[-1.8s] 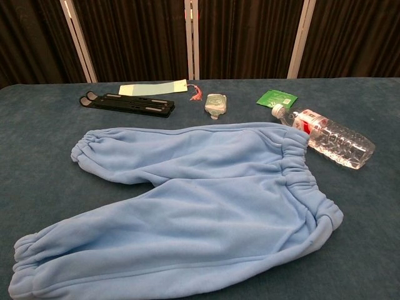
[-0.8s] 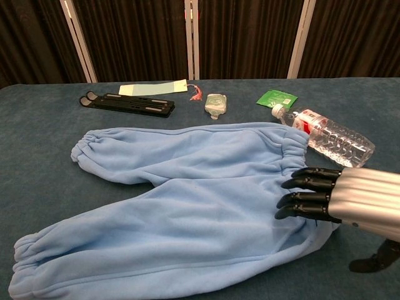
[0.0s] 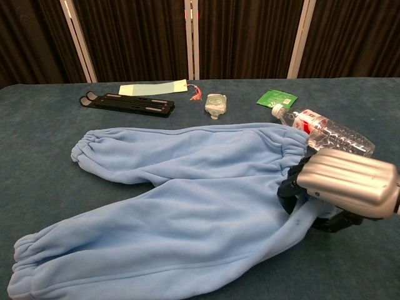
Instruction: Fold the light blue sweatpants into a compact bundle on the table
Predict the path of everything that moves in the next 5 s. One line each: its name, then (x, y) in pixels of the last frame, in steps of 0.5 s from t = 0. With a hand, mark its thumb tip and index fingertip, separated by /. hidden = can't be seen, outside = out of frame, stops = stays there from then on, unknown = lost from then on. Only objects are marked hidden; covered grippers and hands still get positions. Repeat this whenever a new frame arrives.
light blue sweatpants: (181, 209) (177, 209) (177, 209) (178, 207) (179, 204) (181, 208) (192, 227) (197, 217) (202, 197) (211, 177) (207, 164)
left robot hand: outside (0, 246)/(35, 207) (0, 292)/(50, 255) (15, 293)/(59, 262) (34, 278)/(66, 256) (22, 267)/(37, 255) (0, 298)/(2, 287) (7, 254)/(16, 247) (30, 194)/(37, 183) (69, 139)/(58, 125) (86, 128)/(72, 119)
right robot hand: (309, 223)/(292, 213) (290, 203)/(274, 195) (288, 202)/(272, 195) (292, 201)/(275, 193) (299, 202)/(281, 192) (308, 214)/(288, 202) (337, 246)/(307, 231) (337, 232)/(310, 215) (322, 193)/(303, 177) (298, 149)/(291, 133) (289, 140)/(287, 125)

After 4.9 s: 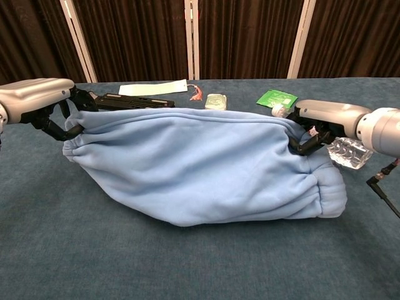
light blue sweatpants: (207, 164) (209, 162) (210, 170) (210, 172) (210, 172) (210, 172) (209, 173) (209, 173) (241, 180) (284, 200) (249, 196)
left robot hand: (82, 128)/(69, 119) (100, 127)/(86, 119) (95, 127)/(100, 93) (35, 99)/(47, 57) outside outside outside outside outside outside outside
right robot hand: (289, 141)/(288, 126) (286, 137)/(286, 124) (291, 146)/(273, 94) (327, 151)/(281, 79) (347, 201)/(274, 146) (341, 218)/(267, 182) (327, 212)/(264, 184) (317, 208)/(273, 193) (362, 216)/(311, 197) (399, 241)/(386, 222) (329, 197)/(282, 180)

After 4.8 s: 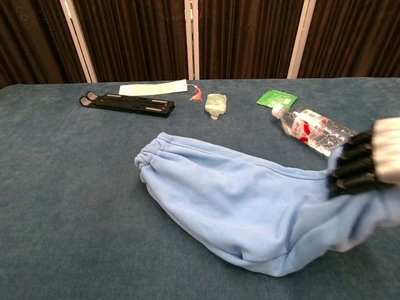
light blue sweatpants: (266, 202) (224, 187) (211, 186) (208, 182) (208, 182) (208, 182) (205, 180) (198, 179) (195, 176) (198, 176) (200, 176)
right robot hand: (378, 216)/(330, 199) (255, 170)/(209, 152) (207, 174)/(160, 156) (188, 158)/(120, 105) (203, 127)/(158, 88) (230, 145)/(207, 144) (189, 146)/(178, 156) (168, 157)/(164, 162) (164, 141)/(157, 152) (255, 77)/(234, 85) outside

